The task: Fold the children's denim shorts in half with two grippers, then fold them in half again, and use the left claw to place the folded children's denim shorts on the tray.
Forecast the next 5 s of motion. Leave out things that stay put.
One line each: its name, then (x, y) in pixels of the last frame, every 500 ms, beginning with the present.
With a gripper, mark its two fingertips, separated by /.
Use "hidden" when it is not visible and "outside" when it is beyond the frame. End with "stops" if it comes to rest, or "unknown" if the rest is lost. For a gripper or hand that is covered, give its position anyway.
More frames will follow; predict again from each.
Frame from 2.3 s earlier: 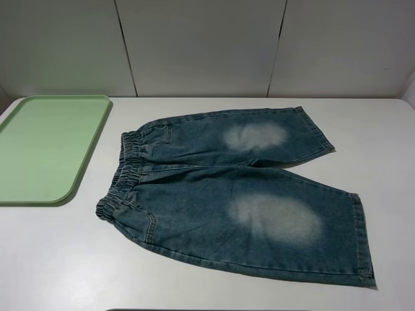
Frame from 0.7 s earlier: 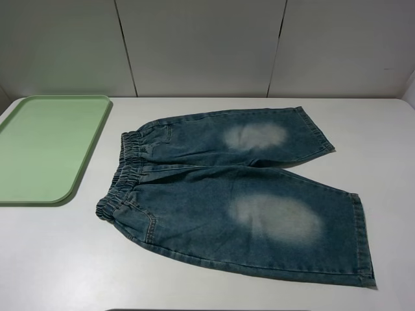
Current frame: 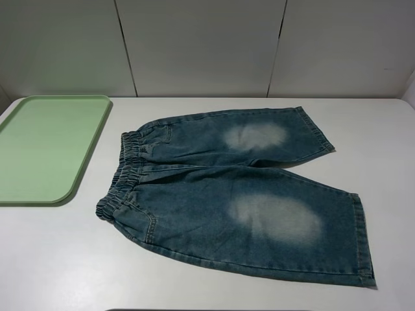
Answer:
left gripper: outside outside outside outside (17, 251)/(18, 164) (39, 266)/(40, 183) (61, 281)/(61, 203) (95, 270)/(95, 205) (126, 248)/(124, 197) (134, 246)/(134, 201) (132, 249)/(134, 206)
right gripper: outside outside outside outside (349, 224)/(378, 163) (349, 252)/(368, 187) (348, 280)/(357, 211) (350, 286)/(357, 216) (347, 288)/(354, 221) (341, 288)/(347, 227) (331, 289)/(337, 231)

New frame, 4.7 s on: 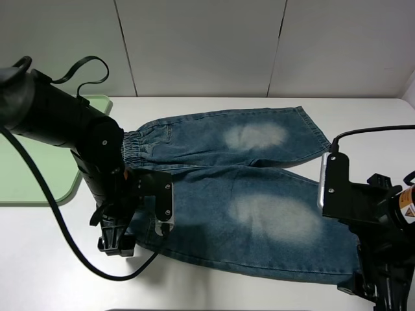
left gripper: (133, 250)/(134, 206) (132, 249)/(134, 206) (132, 248)/(134, 206) (132, 248)/(134, 206) (132, 248)/(134, 206) (132, 248)/(134, 206) (132, 248)/(134, 206) (133, 245)/(134, 210) (135, 234)/(135, 219) (136, 226)/(136, 222) (136, 226)/(136, 222)
right gripper: (338, 287)/(344, 228) (328, 289)/(333, 233) (323, 290)/(326, 236) (330, 303)/(333, 251) (331, 305)/(334, 255) (330, 305)/(333, 254) (330, 307)/(333, 256) (330, 306)/(332, 259) (322, 286)/(324, 265) (318, 270)/(320, 266) (318, 270)/(319, 266)

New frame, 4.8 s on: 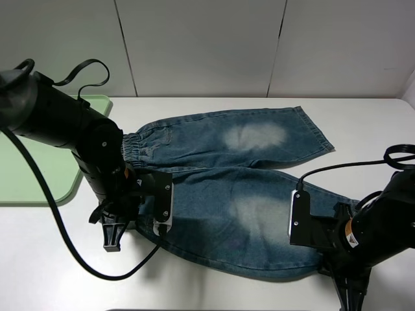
blue denim shorts: (238, 195) (238, 195) (237, 189) (235, 179) (233, 177) (229, 175) (223, 172) (218, 170) (210, 168) (200, 166) (194, 160)
left gripper: (136, 226)/(136, 222) (136, 226)/(136, 222) (135, 210)/(135, 206) (127, 212)/(127, 208) (117, 220)/(117, 216) (110, 226)/(110, 221) (108, 225)/(108, 221) (112, 219)/(111, 215) (112, 211)/(111, 207) (106, 201)/(106, 197) (101, 186)/(103, 182)
right gripper: (318, 270)/(320, 266) (318, 270)/(319, 266) (317, 263)/(318, 258) (332, 244)/(334, 239) (347, 217)/(348, 212) (355, 184)/(357, 179) (350, 144)/(351, 138) (325, 117)/(326, 113) (301, 100)/(302, 96) (287, 98)/(288, 94) (284, 96)/(286, 92)

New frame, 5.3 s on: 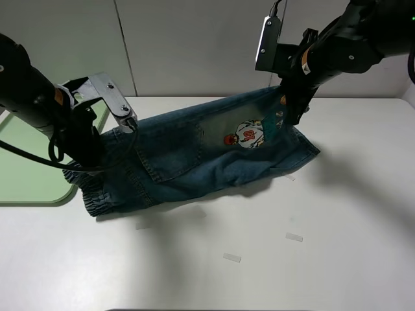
blue denim shorts: (191, 155) (194, 154) (203, 161) stops
left gripper: (101, 171)/(102, 168) (109, 169)/(111, 165) (104, 178)/(114, 160) (100, 175)/(112, 161) (97, 173)/(109, 162) (71, 146)/(83, 137) outside outside outside outside outside
right gripper: (282, 95)/(284, 91) (286, 97)/(288, 93) (298, 122)/(290, 108) (301, 116)/(304, 110) (304, 110)/(319, 113) (321, 114)/(339, 108) (332, 127)/(382, 106) (326, 130)/(380, 111) (325, 131)/(378, 113) (323, 130)/(376, 113) (321, 128)/(374, 112)

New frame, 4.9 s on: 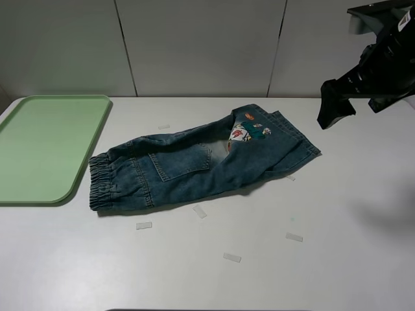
blue denim shorts: (203, 163) (203, 163) (203, 163) (203, 163) (203, 163) (203, 163) (203, 163) (203, 163) (212, 158) (221, 154) (256, 140)
right gripper: (322, 129)/(375, 113) (315, 121)/(367, 106) (302, 122)/(350, 107) (293, 138)/(333, 120) (279, 129)/(315, 111) (273, 134)/(304, 120) (278, 138)/(302, 128) (283, 143)/(300, 136) (292, 132)/(302, 128) (301, 120)/(305, 118) (329, 94)/(333, 93)

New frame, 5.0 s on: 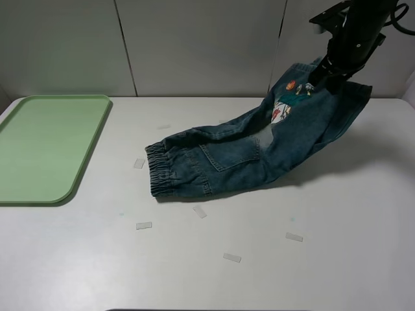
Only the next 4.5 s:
blue denim shorts: (259, 139) (291, 126) (309, 119) (297, 127) (284, 135) (271, 145) (261, 150) (259, 153) (259, 156) (258, 159)
right gripper: (331, 92)/(335, 91) (358, 71)/(362, 70) (371, 62)/(375, 60) (340, 69)/(344, 68) (310, 82)/(315, 81) (283, 113)/(288, 112) (259, 125)/(264, 124) (254, 108)/(275, 101) (252, 86)/(291, 73) (249, 65)/(308, 45)

